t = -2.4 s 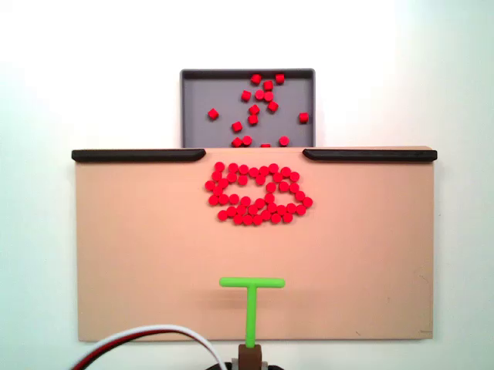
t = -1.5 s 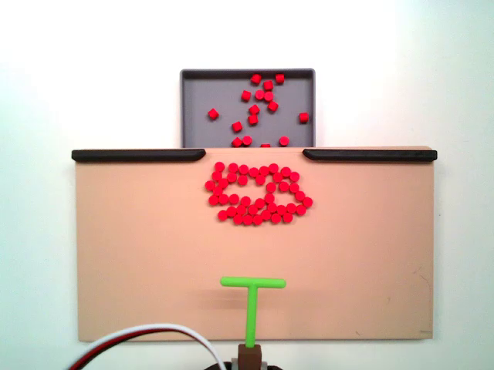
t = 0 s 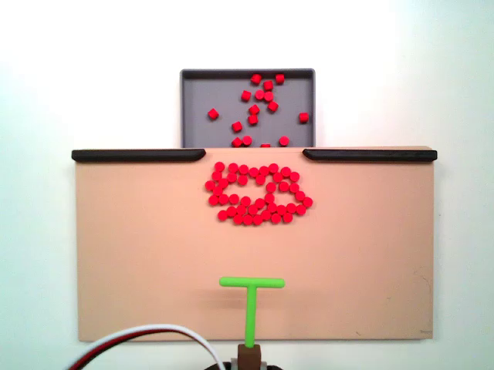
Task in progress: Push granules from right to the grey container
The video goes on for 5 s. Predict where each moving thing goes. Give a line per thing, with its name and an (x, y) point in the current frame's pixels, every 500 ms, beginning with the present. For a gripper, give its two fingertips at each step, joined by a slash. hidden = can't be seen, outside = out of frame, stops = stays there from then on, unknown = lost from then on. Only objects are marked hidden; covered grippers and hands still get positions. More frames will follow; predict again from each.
green T-shaped pusher with brown handle: (251, 320) (301, 331) (371, 337) (406, 295) (389, 244) (373, 234) (368, 221) (363, 214) (355, 210) (344, 207) (334, 204)
black robot gripper: (233, 365)/(265, 365) outside (418, 368)/(432, 348) (436, 326)/(449, 298) (419, 271)/(431, 242) (402, 261)/(413, 231) (396, 248)/(407, 218) (393, 238)/(402, 209) (385, 234)/(393, 204) (374, 231)/(382, 202) (363, 228)/(372, 199)

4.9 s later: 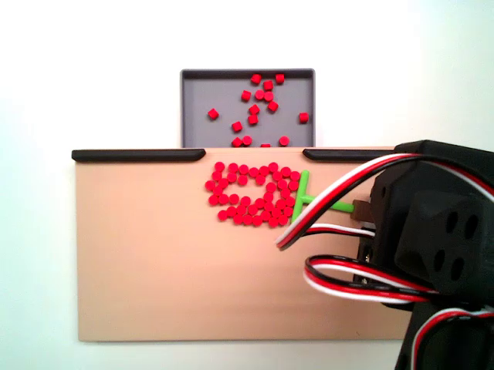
green T-shaped pusher with brown handle: (335, 205) (329, 199) (322, 194) (319, 189) (317, 181) (310, 177) (306, 173) (299, 159) (281, 195) (267, 234) (255, 271)
cluster of red granules: (255, 195) (253, 194) (251, 193) (249, 191) (248, 188) (247, 185) stops
black robot gripper: (365, 229)/(374, 200) (355, 225)/(365, 196) (345, 221)/(357, 193) (338, 218)/(353, 191) (332, 212)/(350, 187) (322, 208)/(342, 185) (313, 205)/(336, 186) (299, 196)/(327, 181) (268, 237)/(302, 232) (251, 277)/(285, 276) (238, 314)/(272, 315)

